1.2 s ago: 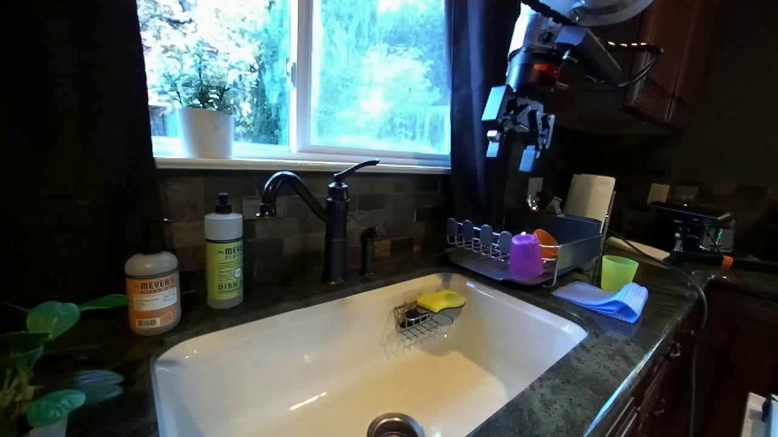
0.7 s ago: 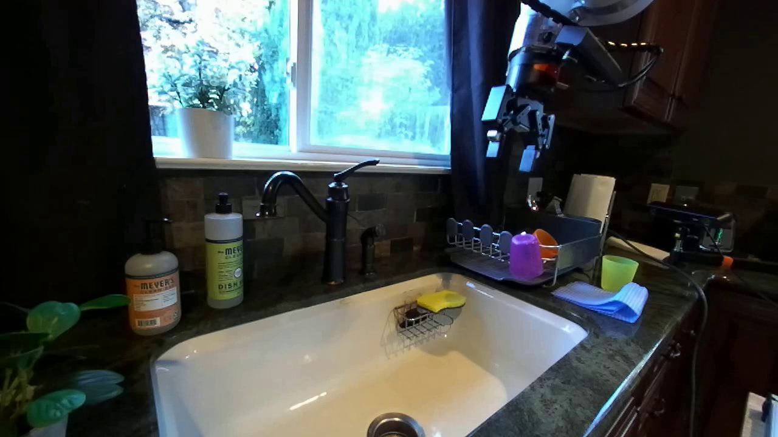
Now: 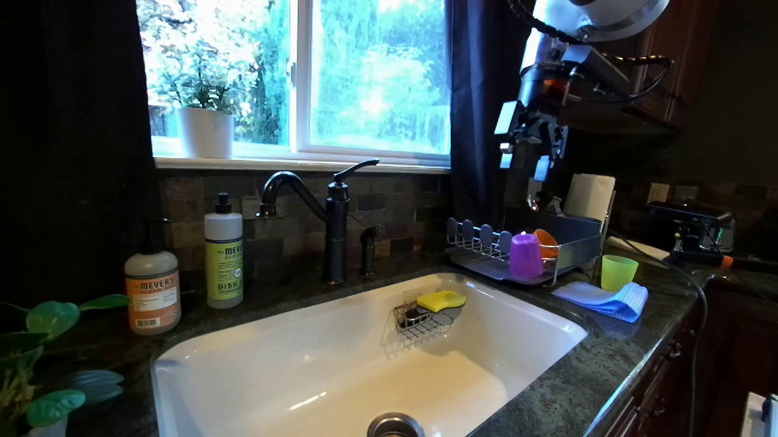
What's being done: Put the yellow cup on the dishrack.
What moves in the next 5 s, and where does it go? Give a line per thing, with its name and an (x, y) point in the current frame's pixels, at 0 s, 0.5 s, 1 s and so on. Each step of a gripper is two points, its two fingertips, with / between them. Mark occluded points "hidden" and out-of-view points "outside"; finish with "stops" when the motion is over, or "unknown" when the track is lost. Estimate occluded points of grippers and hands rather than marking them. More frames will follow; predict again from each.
yellow cup: (617, 274) (617, 274) (617, 274) (617, 274) (617, 274) (617, 274) (617, 274) (617, 274) (618, 270) (627, 243) (605, 184)
gripper: (539, 182)/(508, 172) (604, 223)/(572, 223) (626, 231)/(595, 234) (652, 224)/(631, 236) (660, 236)/(636, 246) (638, 230)/(621, 245) (621, 250)/(605, 263) (613, 268)/(604, 275) (612, 269)/(612, 269) (622, 240)/(621, 240) (602, 177)/(601, 178)

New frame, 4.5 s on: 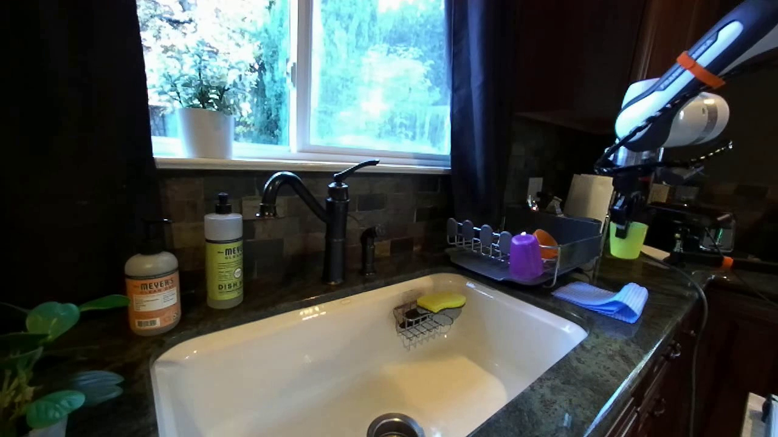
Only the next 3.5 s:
yellow cup: (627, 240) (603, 180) (574, 179) (545, 183) (516, 187) (496, 202) (494, 221) (504, 235)
gripper: (622, 236)/(621, 236) (600, 175)/(599, 176) (586, 170)/(585, 170) (533, 169)/(532, 169) (517, 182)/(516, 182) (488, 199)/(487, 199) (491, 217)/(491, 217) (500, 232)/(499, 233)

